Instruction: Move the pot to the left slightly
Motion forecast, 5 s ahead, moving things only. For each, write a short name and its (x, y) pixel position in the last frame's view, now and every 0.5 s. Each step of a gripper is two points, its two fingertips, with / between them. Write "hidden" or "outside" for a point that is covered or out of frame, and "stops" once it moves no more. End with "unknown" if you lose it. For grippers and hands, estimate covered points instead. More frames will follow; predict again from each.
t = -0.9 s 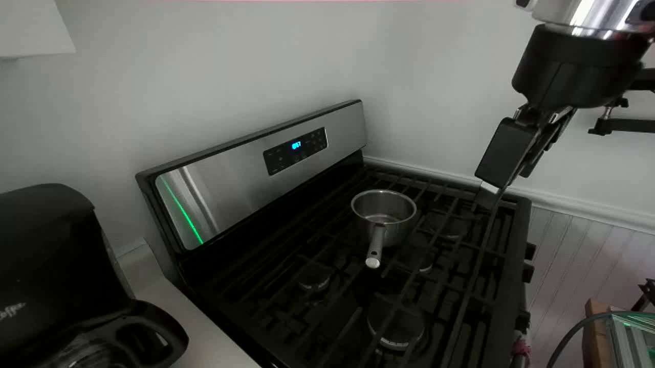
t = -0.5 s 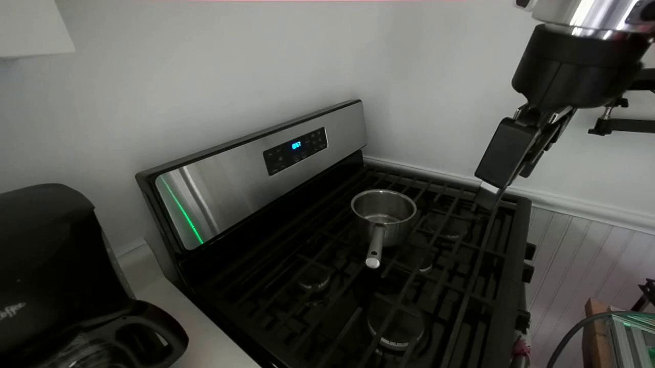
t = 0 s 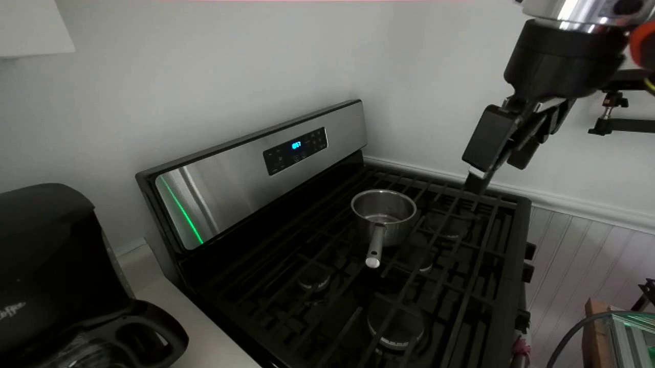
gripper: (514, 167)/(475, 189) (464, 146)/(417, 154) (422, 166)/(380, 172) (412, 173)/(373, 178) (407, 185)/(369, 190) (392, 204)/(356, 209) (381, 208)/(346, 212) (374, 209)/(347, 212) (360, 212)/(351, 213) (355, 214)/(353, 214) (347, 222)/(345, 222)

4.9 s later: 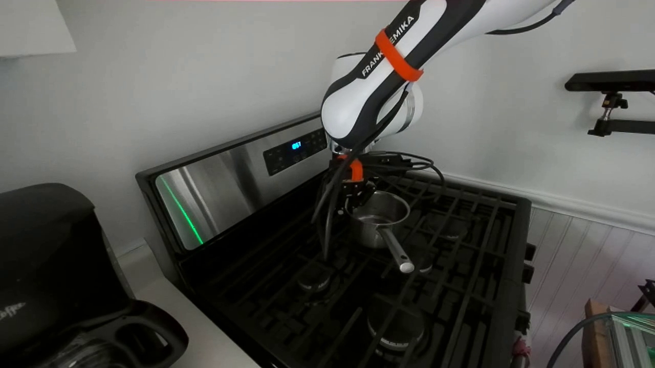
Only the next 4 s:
small steel saucepan: (380, 224) (362, 238) (346, 250) (343, 253) stops
gripper: (350, 220)/(347, 220) (326, 237)/(323, 238) (311, 253)/(308, 254) (312, 258)/(309, 260) (308, 264)/(306, 265) (310, 261)/(301, 265) (317, 245)/(288, 257) (330, 207)/(288, 216) (348, 183)/(306, 187)

